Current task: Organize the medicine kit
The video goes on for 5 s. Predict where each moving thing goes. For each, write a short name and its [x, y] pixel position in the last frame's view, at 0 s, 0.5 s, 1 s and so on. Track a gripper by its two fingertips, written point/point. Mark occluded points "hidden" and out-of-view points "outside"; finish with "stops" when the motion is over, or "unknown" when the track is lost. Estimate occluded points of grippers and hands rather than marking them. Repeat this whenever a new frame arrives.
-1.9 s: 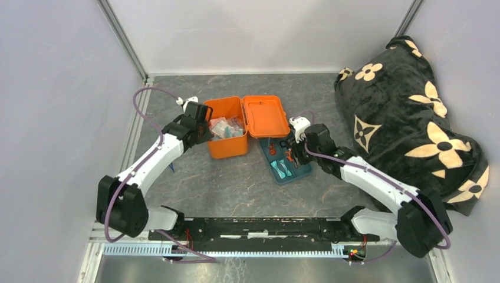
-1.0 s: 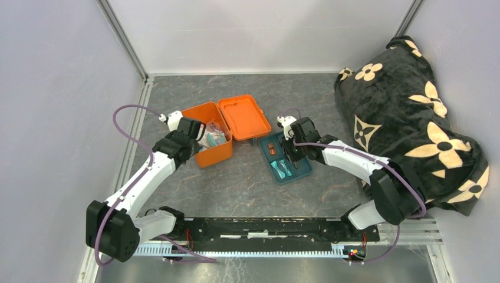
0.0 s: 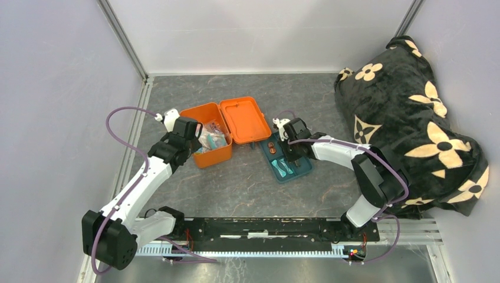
orange medicine box with hinged lid: [225, 130] [228, 127] [237, 128] [255, 132] [270, 133] [277, 132] stops
teal compartment tray: [285, 156] [297, 149] [306, 137] [310, 120] [307, 120] [291, 119] [270, 119] [265, 125] [263, 130] stops
robot's left gripper: [188, 145]/[195, 141] [193, 147]/[200, 143] [205, 146]/[207, 145] [223, 145]/[223, 145] [246, 151]/[255, 149] [236, 143]/[254, 139] [200, 144]/[222, 136] [188, 146]/[211, 138] stops
robot's right gripper: [285, 158]/[286, 158] [292, 155]/[292, 155] [312, 145]/[312, 145] [310, 120]/[310, 120] [309, 126]/[309, 126] [296, 120]/[296, 120] [267, 122]/[267, 122] [265, 125]/[265, 125] [263, 131]/[263, 131] [265, 134]/[265, 134] [263, 136]/[265, 135]

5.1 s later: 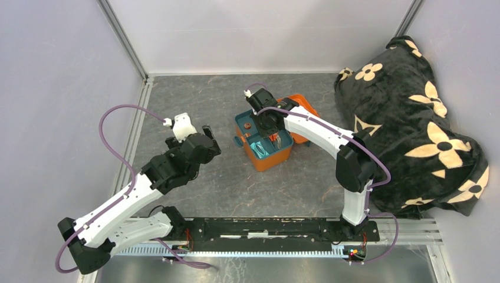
robot's left gripper: [191, 148]/[214, 140] [197, 147]/[219, 139] [212, 141]/[231, 133] [216, 138]/[235, 132] [186, 149]/[206, 138] [175, 163]/[194, 149] [165, 165]/[180, 150] [167, 169]/[178, 156] [171, 165]/[174, 161] [175, 161]/[175, 161] [204, 116]/[204, 116]
robot's right gripper: [263, 135]/[265, 134] [274, 115]/[278, 113] [321, 106]/[330, 106] [333, 116]/[341, 117] [332, 111]/[340, 112] [327, 111]/[336, 111] [302, 110]/[310, 108] [298, 113]/[306, 111] [297, 113]/[305, 111] [298, 113]/[306, 110] [305, 116]/[314, 114]

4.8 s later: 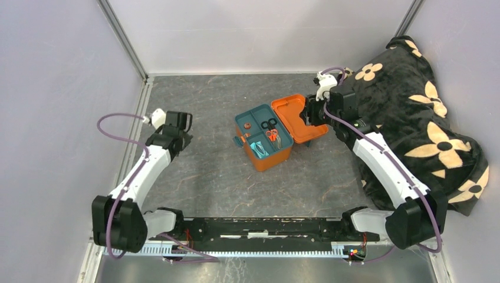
orange medicine box with hinged lid: [277, 131] [277, 131] [277, 131] [277, 131] [277, 131] [277, 131] [271, 135] [265, 136] [260, 134] [257, 132] [249, 131]
teal compartment tray: [263, 131] [263, 131] [263, 131] [263, 131] [263, 131] [263, 131] [253, 132] [245, 133] [239, 134] stops
blue tweezers: hidden hidden hidden hidden [267, 126] [267, 126] [260, 126] [252, 126] [246, 127] stops
robot's left gripper: [184, 141]/[184, 141] [254, 115]/[254, 115] [270, 122]/[272, 121] [266, 120]/[277, 115] [222, 126]/[236, 120] [220, 135]/[237, 131] [218, 139]/[235, 134] [215, 142]/[230, 137] [215, 143]/[229, 139] [215, 144]/[229, 139] [206, 133]/[223, 127]
robot's right gripper: [301, 114]/[309, 112] [310, 121]/[320, 120] [313, 122]/[323, 122] [315, 125]/[325, 124] [325, 118]/[336, 118] [326, 115]/[336, 115] [313, 133]/[321, 132] [302, 133]/[308, 134] [297, 126]/[302, 128] [293, 117]/[297, 118] [278, 117]/[283, 116]

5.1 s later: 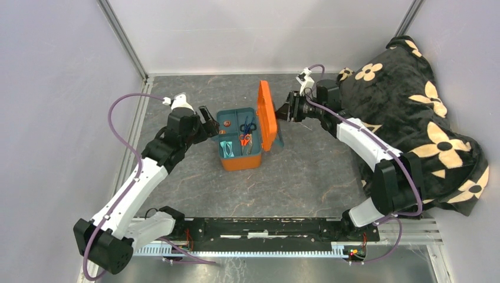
orange medicine box with hinged lid: [247, 131] [241, 134] [239, 138] [239, 138] [240, 138] [241, 138] [241, 138] [241, 138] [243, 138] [248, 138] [248, 138]
robot's left gripper: [200, 131]/[218, 124] [193, 138]/[212, 130] [197, 140]/[214, 132] [195, 144]/[209, 136] [202, 141]/[214, 134] [208, 140]/[216, 135] [201, 143]/[204, 141] [196, 139]/[201, 135] [207, 148]/[212, 143] [228, 159]/[232, 155] [217, 153]/[225, 146]
robot's right gripper: [272, 116]/[277, 115] [258, 122]/[264, 120] [260, 123]/[266, 122] [257, 125]/[263, 123] [256, 125]/[263, 122] [255, 125]/[262, 122] [255, 125]/[262, 123] [250, 122]/[256, 119] [238, 128]/[245, 124] [241, 128]/[248, 123] [249, 124]/[258, 119]

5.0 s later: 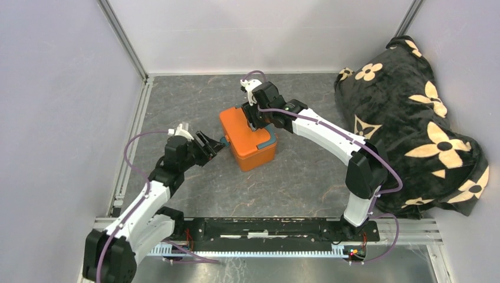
robot's left gripper: [216, 152]/[225, 145] [219, 149]/[230, 139] [223, 145]/[234, 134] [224, 140]/[232, 132] [222, 139]/[231, 132] [225, 139]/[232, 134] [225, 138]/[230, 134] [226, 138]/[231, 134] [227, 137]/[234, 132] [228, 135]/[236, 130] [221, 138]/[234, 130]

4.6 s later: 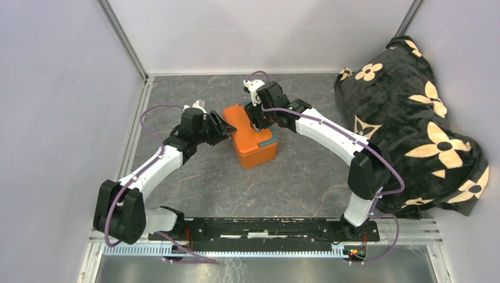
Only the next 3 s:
robot's left gripper: [228, 136]/[236, 130] [216, 134]/[231, 125] [181, 126]/[201, 115] [161, 138]/[183, 126] [161, 143]/[182, 132] stops
robot's right gripper: [251, 126]/[261, 120] [253, 123]/[263, 117] [284, 113]/[299, 108] [304, 133]/[328, 128] [307, 139]/[331, 136] [321, 134]/[344, 134] [321, 135]/[344, 134]

